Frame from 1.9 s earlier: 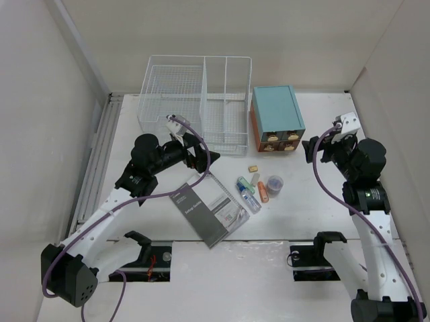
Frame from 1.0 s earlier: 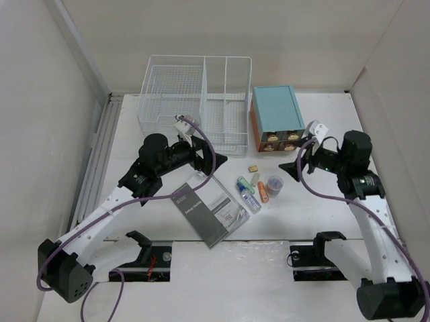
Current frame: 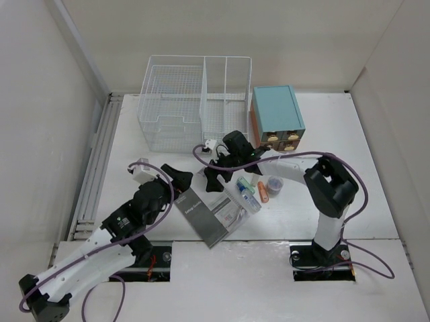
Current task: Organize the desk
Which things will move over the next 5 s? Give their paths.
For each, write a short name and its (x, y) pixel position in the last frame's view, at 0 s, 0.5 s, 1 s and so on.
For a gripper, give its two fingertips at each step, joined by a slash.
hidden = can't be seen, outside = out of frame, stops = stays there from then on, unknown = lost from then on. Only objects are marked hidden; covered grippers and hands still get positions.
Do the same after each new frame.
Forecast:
grey and white setup guide booklet: (210, 209) (210, 209) (210, 209) (210, 209) (211, 209) (221, 196) (221, 199) (224, 201) (225, 192) (226, 183) (227, 133)
robot's left gripper: (174, 185)/(191, 173) (178, 200)/(195, 187) (178, 210)/(197, 198) (181, 218)/(202, 207) (184, 217)/(205, 208) (184, 217)/(205, 208) (194, 207)/(213, 201) (201, 203)/(210, 202) (212, 200)/(214, 200) (211, 182)/(214, 183) (214, 140)/(217, 142)
robot's right gripper: (206, 189)/(213, 174) (206, 188)/(216, 175) (207, 189)/(212, 181) (209, 187)/(211, 184) (210, 185)/(211, 184) (220, 171)/(220, 170) (219, 176)/(219, 175) (224, 181)/(223, 180) (229, 185)/(228, 184) (235, 180)/(223, 165) (250, 134)/(261, 110)

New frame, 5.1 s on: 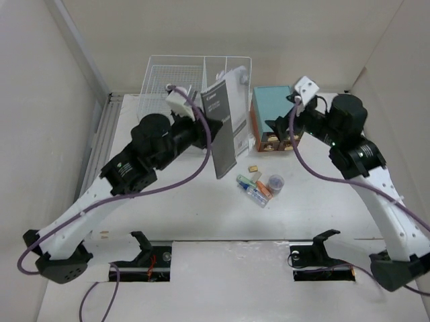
grey and white setup guide booklet: (227, 121) (235, 102) (243, 84) (242, 84) (242, 84) (241, 85) (236, 98) stops
robot's left gripper: (219, 120)/(222, 122) (231, 94)/(235, 95) (237, 77)/(240, 77) (231, 70)/(235, 70) (235, 73)/(238, 73) (236, 71)/(239, 71) (227, 96)/(236, 96) (228, 77)/(248, 76) (212, 143)/(232, 143) (206, 174)/(223, 174) (206, 177)/(224, 177)
robot's right gripper: (266, 119)/(285, 97) (289, 114)/(315, 100) (288, 114)/(313, 101) (286, 115)/(311, 102) (286, 114)/(311, 101) (284, 115)/(308, 103) (282, 116)/(306, 104) (290, 113)/(300, 107) (273, 138)/(285, 133) (265, 150)/(275, 151) (263, 143)/(273, 145)

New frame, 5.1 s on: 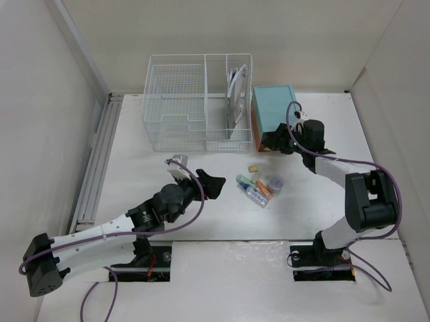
small clear drawer with gold knob: (271, 135) (271, 135) (272, 137) (273, 143) stops
robot's left gripper: (206, 178)/(224, 178) (205, 181)/(222, 182) (203, 183)/(220, 183) (204, 184)/(220, 183) (204, 185)/(221, 186) (236, 183)/(240, 184) (267, 178)/(280, 187) (273, 175)/(289, 187) (267, 173)/(285, 186) (268, 177)/(280, 185) (273, 158)/(287, 167)
robot's right gripper: (262, 141)/(272, 144) (265, 137)/(274, 140) (268, 139)/(274, 142) (268, 157)/(275, 158) (263, 166)/(272, 165) (277, 147)/(277, 147) (294, 130)/(310, 123) (300, 128)/(318, 122) (299, 130)/(318, 123) (301, 129)/(319, 123) (311, 126)/(330, 122)

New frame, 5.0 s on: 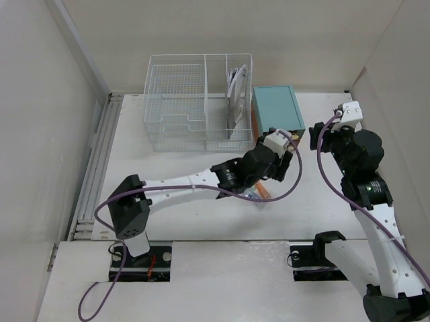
small clear drawer with gold knob: (274, 146) (274, 146) (274, 146) (274, 146) (274, 146) (274, 146) (274, 146) (274, 144) (273, 141) (272, 137) (272, 136)
robot's left gripper: (273, 155)/(288, 164) (271, 123)/(286, 130) (271, 124)/(285, 131) (269, 138)/(282, 145) (262, 129)/(284, 139) (263, 144)/(265, 145) (267, 161)/(275, 165) (266, 161)/(276, 166) (270, 152)/(280, 158) (266, 147)/(276, 151) (263, 140)/(273, 144)
robot's right gripper: (311, 126)/(330, 122) (313, 126)/(332, 122) (312, 127)/(332, 123) (312, 127)/(331, 123) (310, 127)/(330, 124) (309, 129)/(315, 129) (298, 134)/(306, 137) (289, 135)/(297, 139) (289, 134)/(294, 138) (290, 139)/(295, 142) (293, 152)/(298, 155)

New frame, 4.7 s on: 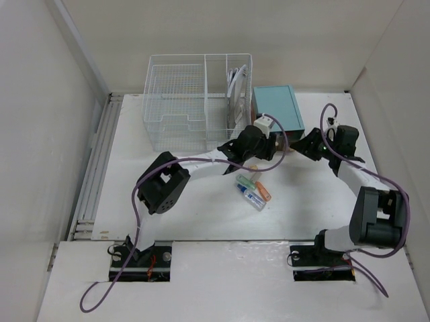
clear bottle with blue cap: (251, 197) (251, 197) (251, 197) (251, 197) (251, 197) (251, 197) (251, 197) (252, 176) (269, 158) (290, 142) (296, 140)
robot's left gripper: (265, 145)/(275, 149) (263, 139)/(273, 143) (259, 150)/(270, 154) (260, 168)/(262, 169) (213, 195)/(231, 198) (201, 198)/(219, 199) (197, 199)/(214, 200) (201, 201)/(218, 204) (217, 196)/(234, 200) (222, 196)/(239, 202) (222, 196)/(239, 202)
robot's right gripper: (291, 146)/(296, 149) (290, 155)/(300, 160) (288, 165)/(300, 168) (289, 159)/(289, 159) (247, 180)/(254, 170) (243, 191)/(249, 181) (250, 202)/(253, 194) (249, 191)/(252, 184) (274, 135)/(281, 131) (290, 132)/(297, 128) (291, 139)/(298, 136)

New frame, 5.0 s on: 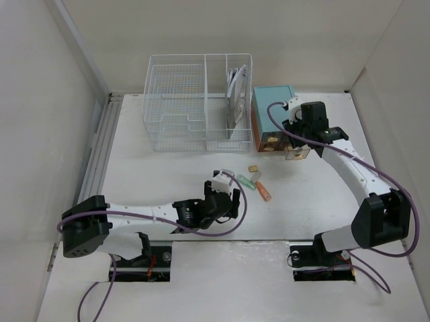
robot's right gripper: (291, 140)/(298, 136) (292, 143)/(299, 139) (293, 148)/(299, 144) (294, 148)/(301, 144) (294, 149)/(300, 145) (295, 149)/(301, 145) (296, 150)/(302, 145) (294, 149)/(299, 144) (292, 150)/(304, 139) (304, 163)/(309, 153) (303, 163)/(305, 154)

